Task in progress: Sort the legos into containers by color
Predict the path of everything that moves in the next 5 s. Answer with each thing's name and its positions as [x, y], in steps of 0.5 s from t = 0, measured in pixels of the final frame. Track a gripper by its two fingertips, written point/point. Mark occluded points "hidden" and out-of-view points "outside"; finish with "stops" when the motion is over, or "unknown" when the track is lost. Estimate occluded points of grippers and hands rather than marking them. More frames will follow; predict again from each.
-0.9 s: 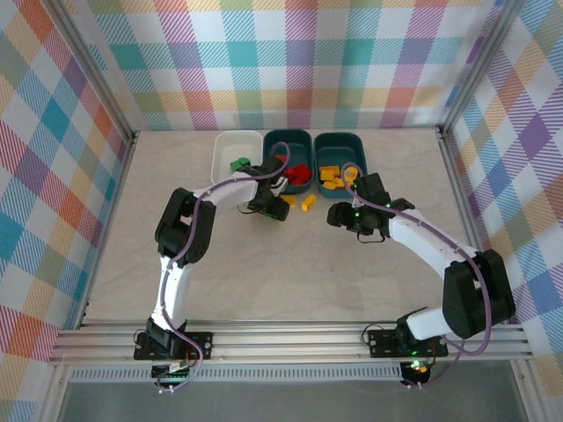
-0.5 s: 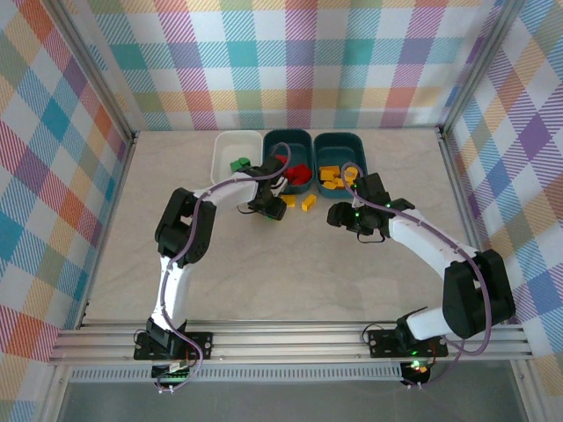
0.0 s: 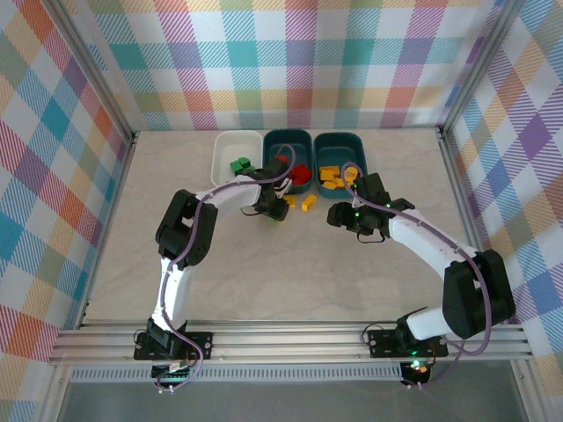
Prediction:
green lego brick: [274, 216] hidden hidden [230, 180] stops
narrow yellow lego brick: [309, 202] [309, 202] [309, 202] [309, 202] [309, 202] hidden hidden hidden [344, 166] stops
robot's left gripper: [270, 210]/[280, 215] [269, 180]/[280, 183] [226, 164]/[238, 164] [217, 166]/[241, 163] [212, 215]/[236, 205] [214, 214]/[237, 203] [241, 237]/[267, 227] [228, 230]/[256, 220] [210, 235]/[237, 221] [207, 237]/[233, 222] [206, 238]/[232, 223]
robot's right gripper: [331, 218]/[348, 223] [331, 218]/[348, 223] [318, 206]/[336, 210] [301, 197]/[319, 203] [301, 201]/[313, 205] [311, 206]/[317, 207] [339, 161]/[345, 163] [325, 159]/[348, 163] [276, 204]/[304, 206] [278, 200]/[297, 202] [290, 206]/[303, 207]

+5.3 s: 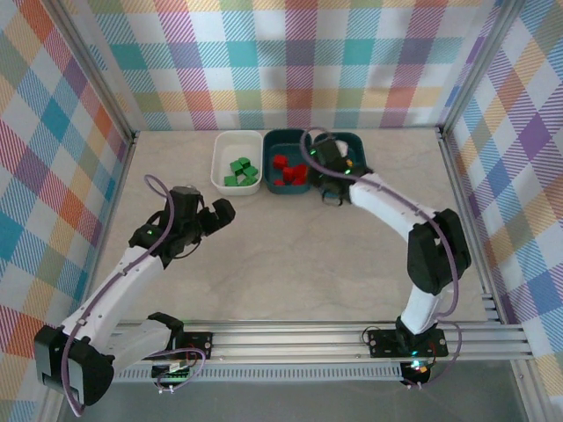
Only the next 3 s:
robot's left gripper: [200, 226]/[227, 210] [198, 231]/[225, 215] [186, 206]/[215, 191] [164, 217]/[196, 209] [178, 216]/[207, 213] [181, 207]/[210, 206] [181, 207]/[210, 206]
robot's right gripper: [315, 172]/[328, 175] [327, 165]/[348, 171] [342, 165]/[372, 171] [354, 209]/[386, 203] [369, 219]/[400, 216] [380, 197]/[410, 199] [376, 200]/[406, 202]

